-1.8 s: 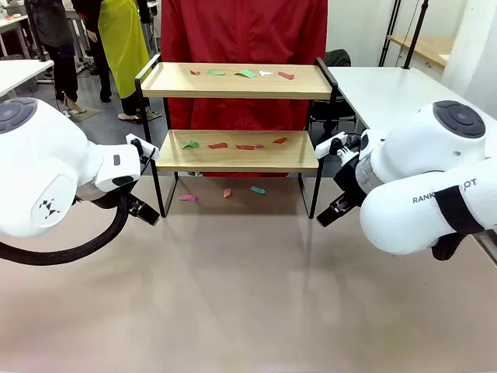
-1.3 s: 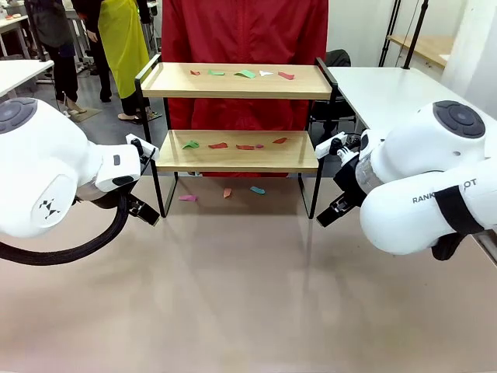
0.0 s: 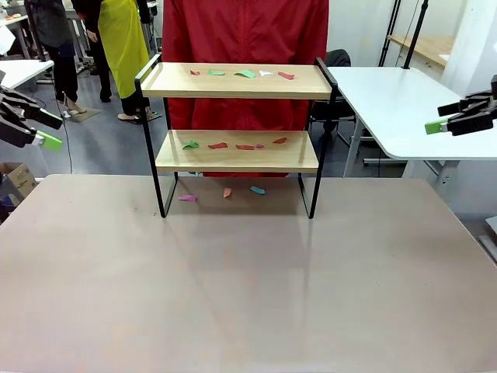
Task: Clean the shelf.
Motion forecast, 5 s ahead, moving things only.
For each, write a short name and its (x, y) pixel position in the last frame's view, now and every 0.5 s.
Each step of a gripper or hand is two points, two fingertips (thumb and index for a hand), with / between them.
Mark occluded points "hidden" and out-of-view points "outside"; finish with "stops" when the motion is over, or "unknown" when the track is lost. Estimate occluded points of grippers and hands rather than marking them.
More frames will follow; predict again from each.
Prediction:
turquoise microfiber duster: hidden hidden hidden hidden hidden hidden hidden hidden (151, 118) (134, 91) (142, 94)
human hand: outside outside outside outside outside outside outside outside (134, 122)/(139, 136) (119, 86)/(121, 105) (125, 91)/(127, 109)
robot's left gripper: (61, 148)/(63, 126) (71, 157)/(74, 133) (56, 156)/(60, 133) (6, 150)/(14, 136) outside/(10, 135) outside/(8, 135) stops
robot's right gripper: (438, 115)/(427, 129) (446, 129)/(436, 140) (449, 125)/(439, 136) (461, 119)/(455, 129) (473, 116)/(467, 125) (465, 117)/(460, 126) stops

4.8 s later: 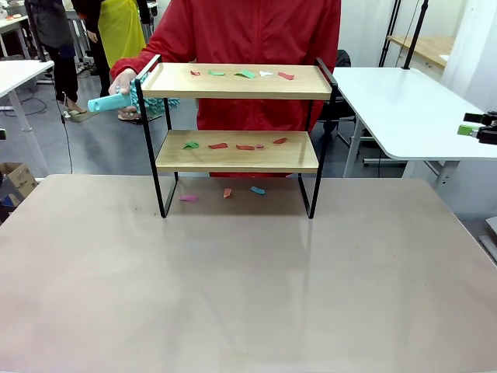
turquoise microfiber duster: (142, 95) (143, 93) (139, 91) (136, 91) (134, 91) (134, 92) (132, 92) (128, 92) stops
human hand: (124, 92)/(127, 110) (125, 88)/(128, 106) (123, 89)/(127, 108) (123, 91)/(127, 109) (121, 92)/(127, 110) (120, 92)/(127, 110) (118, 93)/(124, 111) (113, 93)/(120, 111) stops
robot's left gripper: outside/(5, 136) outside/(5, 136) outside/(3, 127) outside (2, 37)/outside (81, 54)/(51, 55) (93, 65)/(62, 65) (121, 81)/(88, 76) (117, 98)/(81, 90) (119, 116)/(84, 109) (106, 118)/(97, 116)

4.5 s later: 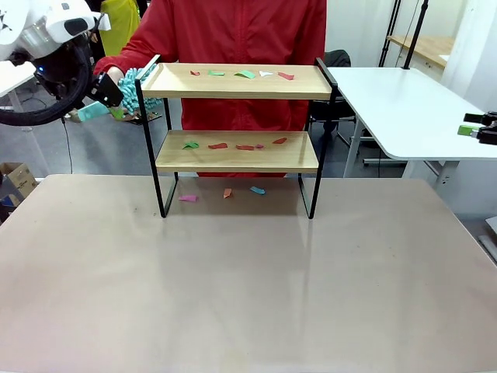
turquoise microfiber duster: (128, 94) (127, 95) (126, 95) (125, 97) (126, 99) (126, 99) (119, 97) (99, 92) (45, 87) (37, 120) (30, 176)
human hand: (113, 94)/(120, 113) (111, 94)/(118, 113) (110, 95)/(116, 113) (107, 93)/(113, 117) (105, 90)/(109, 121) outside outside outside outside outside outside
robot's left gripper: (119, 116)/(84, 109) (106, 118)/(97, 116) (101, 118)/(93, 117) (97, 117)/(91, 116) (96, 120)/(90, 119) (96, 120)/(91, 119) (96, 120)/(91, 119) (58, 105)/(53, 104) outside outside outside

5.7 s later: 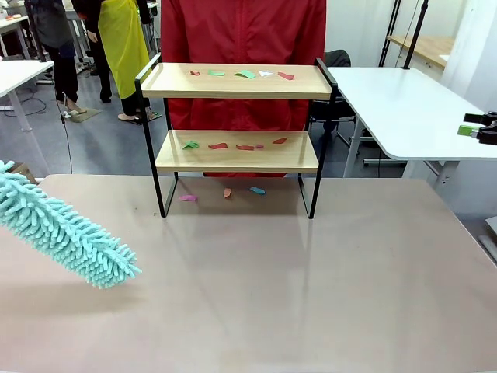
turquoise microfiber duster: (30, 215) (30, 213) (30, 213) (30, 213) (30, 213) (30, 214) (93, 239) (165, 220) (193, 224) (210, 226) (239, 220)
robot's left gripper: outside outside outside outside outside outside outside (53, 225)/(55, 220) (113, 236)/(112, 232) (127, 236)/(126, 232) (179, 238)/(176, 235)

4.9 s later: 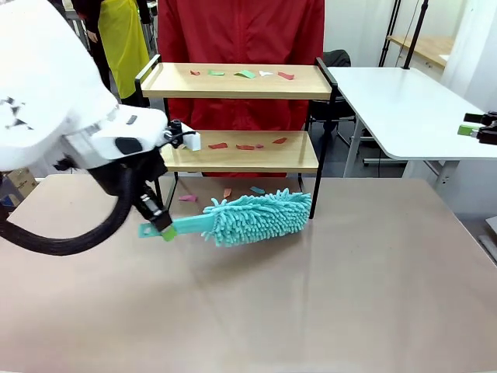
turquoise microfiber duster: (236, 221) (252, 215) (270, 203) (270, 193) (278, 196) (285, 199) (283, 201) (263, 202) (231, 201) (199, 200) (174, 199)
robot's left gripper: (171, 236)/(168, 232) (209, 238)/(205, 236) (252, 230)/(246, 229) (259, 221)/(253, 221) (273, 222)/(268, 222) (283, 240)/(278, 240) (284, 241)/(278, 241) (263, 242)/(257, 242) (226, 240)/(221, 240) (184, 237)/(178, 237) (164, 235)/(159, 234)

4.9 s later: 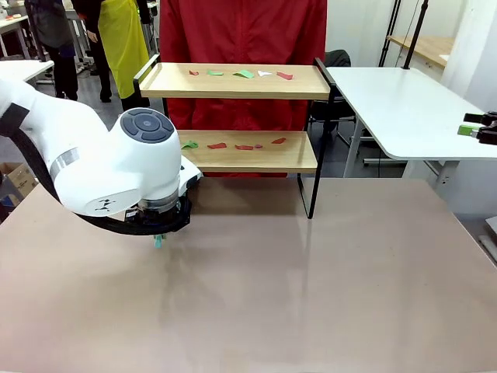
turquoise microfiber duster: (173, 199) (175, 198) (183, 192) (191, 193) (225, 195) (213, 203) (202, 204) (193, 208) (144, 187) (93, 183) (39, 203)
robot's left gripper: (164, 235)/(158, 235) (168, 235)/(162, 235) (182, 226)/(177, 226) (184, 226)/(178, 226) (207, 230)/(202, 229) (144, 225)/(142, 223) (123, 218)/(123, 216) (114, 217)/(114, 215) (82, 191)/(83, 189) outside outside

